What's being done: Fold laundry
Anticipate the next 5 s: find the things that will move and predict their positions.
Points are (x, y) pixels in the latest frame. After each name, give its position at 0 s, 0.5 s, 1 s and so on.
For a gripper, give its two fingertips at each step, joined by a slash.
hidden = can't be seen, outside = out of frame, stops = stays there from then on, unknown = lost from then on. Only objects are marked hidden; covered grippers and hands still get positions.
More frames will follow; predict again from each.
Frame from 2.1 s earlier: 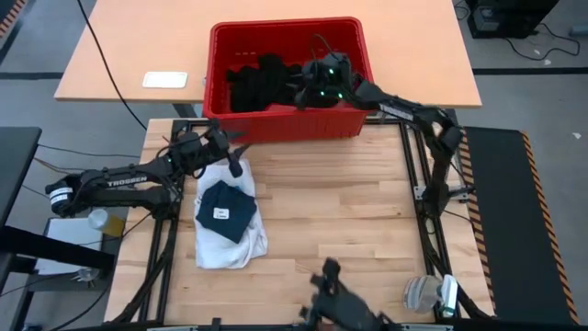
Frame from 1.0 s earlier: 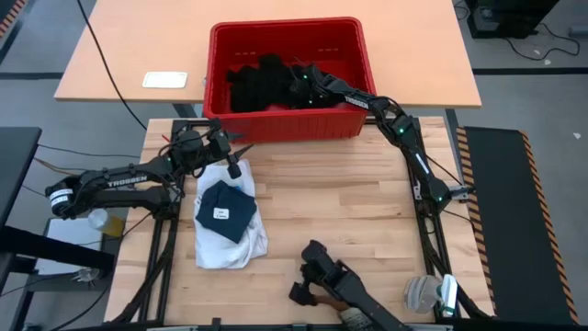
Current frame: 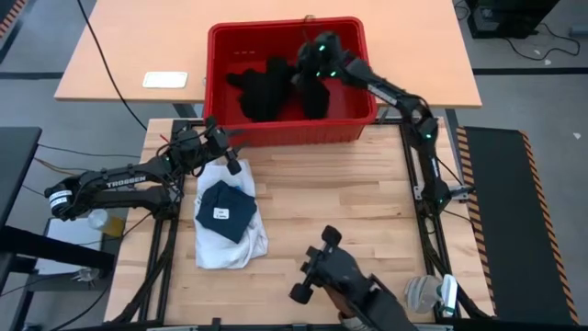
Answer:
black T-shirt: (280, 89) (290, 95) (300, 110) (313, 161) (321, 218) (325, 255) (325, 260) stops
robot's left gripper: (245, 130)/(251, 139) (245, 129)/(250, 139) (236, 136)/(240, 148) (235, 166)/(232, 178) (236, 156)/(235, 168) (244, 173)/(242, 183) (251, 205)/(247, 217) (261, 239)/(257, 251) (276, 239)/(272, 251) (277, 212)/(278, 222) (276, 218)/(278, 229)
robot's right gripper: (290, 68)/(290, 68) (289, 35)/(289, 34) (340, 81)/(340, 80) (373, 201)/(371, 199) outside (340, 273)/(340, 269) (341, 250)/(347, 233) (323, 251)/(331, 231) (322, 243)/(329, 226) (321, 246)/(326, 230) (313, 241)/(315, 226)

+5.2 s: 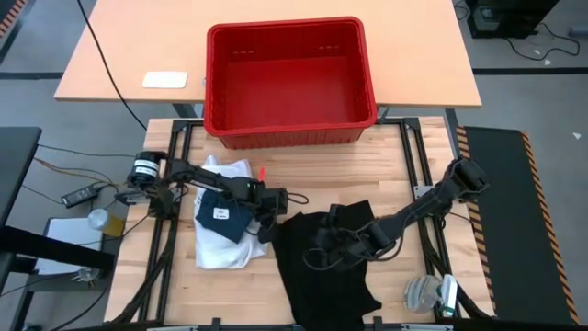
black T-shirt: (326, 264) (326, 263) (306, 239) (293, 227) (294, 229) (298, 216) (309, 203) (301, 203) (292, 213) (292, 215) (302, 206)
robot's left gripper: (273, 221)/(275, 231) (273, 227)/(273, 228) (284, 197)/(284, 197) (279, 199)/(279, 199) (288, 206)/(288, 206) (307, 170)/(307, 171) (291, 114)/(292, 115) (267, 196)/(267, 197) (263, 249)/(263, 249) (284, 268)/(284, 268) (295, 258)/(290, 269)
robot's right gripper: (311, 237)/(314, 221) (310, 237)/(313, 221) (313, 228)/(315, 211) (326, 215)/(329, 194) (307, 225)/(309, 206) (299, 249)/(298, 231) (307, 231)/(311, 213) (322, 231)/(325, 211) (302, 244)/(300, 225) (314, 241)/(314, 225) (322, 219)/(324, 205)

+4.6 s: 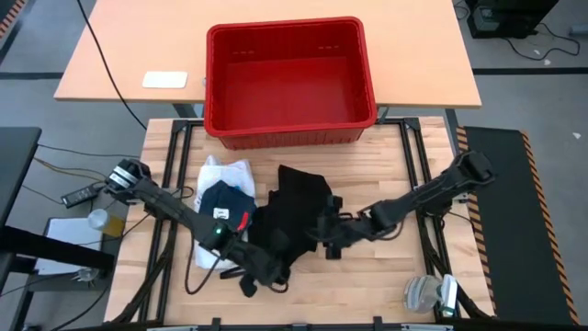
black T-shirt: (292, 215) (304, 204) (308, 200) (313, 196) (316, 192) (309, 195) (291, 213) (294, 220) (297, 225) (298, 226) (293, 212)
robot's left gripper: (287, 269)/(287, 269) (293, 258)/(287, 272) (284, 237)/(281, 251) (269, 224)/(269, 234) (260, 227)/(260, 237) (260, 227)/(260, 237) (261, 223)/(262, 233) (269, 229)/(269, 241) (288, 213)/(289, 232) (294, 215)/(294, 216) (298, 173)/(298, 173)
robot's right gripper: (313, 237)/(314, 221) (330, 205)/(333, 192) (324, 209)/(328, 195) (293, 217)/(294, 204) (290, 214)/(291, 205) (286, 198)/(286, 196) (295, 212)/(295, 210) (319, 223)/(319, 221) (316, 230)/(316, 228) (313, 237)/(313, 233) (316, 245)/(317, 230)

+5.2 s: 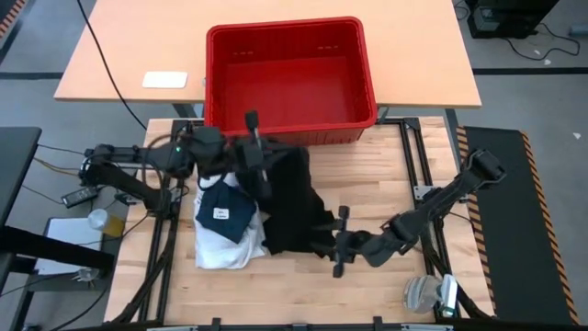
black T-shirt: (289, 202) (288, 197) (296, 187) (310, 175) (307, 173) (304, 171) (303, 173) (309, 188) (316, 205) (322, 222) (329, 239)
robot's left gripper: (297, 149)/(297, 149) (289, 126)/(289, 126) (280, 130)/(280, 131) (279, 136)/(279, 136) (275, 137)/(275, 137) (266, 136)/(266, 136) (247, 118)/(247, 118) (224, 108)/(224, 108) (230, 152)/(230, 152) (237, 210)/(237, 210) (208, 213)/(208, 214)
robot's right gripper: (309, 244)/(311, 229) (300, 248)/(300, 236) (336, 202)/(340, 194) (323, 204)/(327, 194) (287, 223)/(289, 212) (279, 217)/(283, 202) (291, 210)/(291, 209) (332, 191)/(332, 190) (363, 175)/(363, 174) (390, 247)/(389, 246) (405, 253)/(404, 252)

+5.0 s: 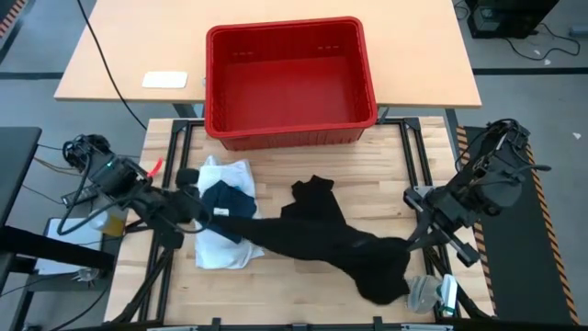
black T-shirt: (329, 239) (317, 233) (306, 227) stops
robot's left gripper: (208, 213)/(208, 214) (214, 218)/(213, 218) (222, 219)/(222, 224) (254, 231)/(255, 248) (288, 234)/(289, 247) (292, 253)/(292, 266) (291, 234)/(291, 242) (265, 238)/(265, 238) (246, 230)/(246, 231) (255, 221)/(253, 235) (263, 231)/(263, 243)
robot's right gripper: (405, 253)/(404, 252) (381, 208)/(381, 207) (357, 210)/(357, 209) (341, 198)/(342, 197) (337, 200)/(338, 199) (338, 203)/(339, 202) (337, 203)/(338, 202) (354, 272)/(354, 271) (356, 241)/(356, 240) (337, 219)/(337, 219) (327, 208)/(328, 207)

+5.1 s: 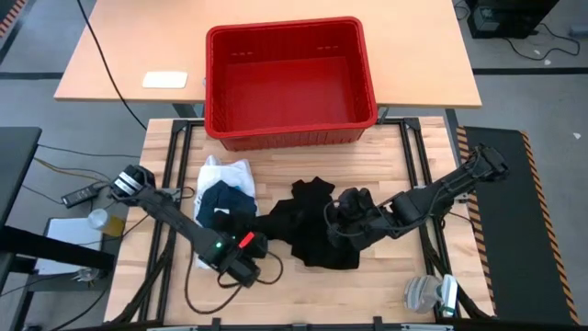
black T-shirt: (305, 228) (307, 228) (311, 212) (295, 208) (280, 204) (276, 202) (275, 201) (275, 206) (278, 211) stops
robot's left gripper: (261, 225)/(261, 236) (259, 212)/(259, 212) (249, 169)/(249, 169) (240, 144)/(240, 144) (240, 147)/(240, 147) (239, 147)/(239, 148) (237, 139)/(237, 140) (225, 155)/(225, 156) (248, 179)/(247, 187) (250, 155)/(250, 168) (245, 147)/(247, 156)
robot's right gripper: (327, 211)/(328, 211) (339, 235)/(339, 233) (368, 203)/(370, 199) (353, 199)/(358, 181) (313, 217)/(315, 203) (306, 234)/(308, 221) (298, 218)/(299, 216) (303, 196)/(305, 182) (304, 169)/(310, 154) (303, 170)/(309, 157) (301, 173)/(306, 160)

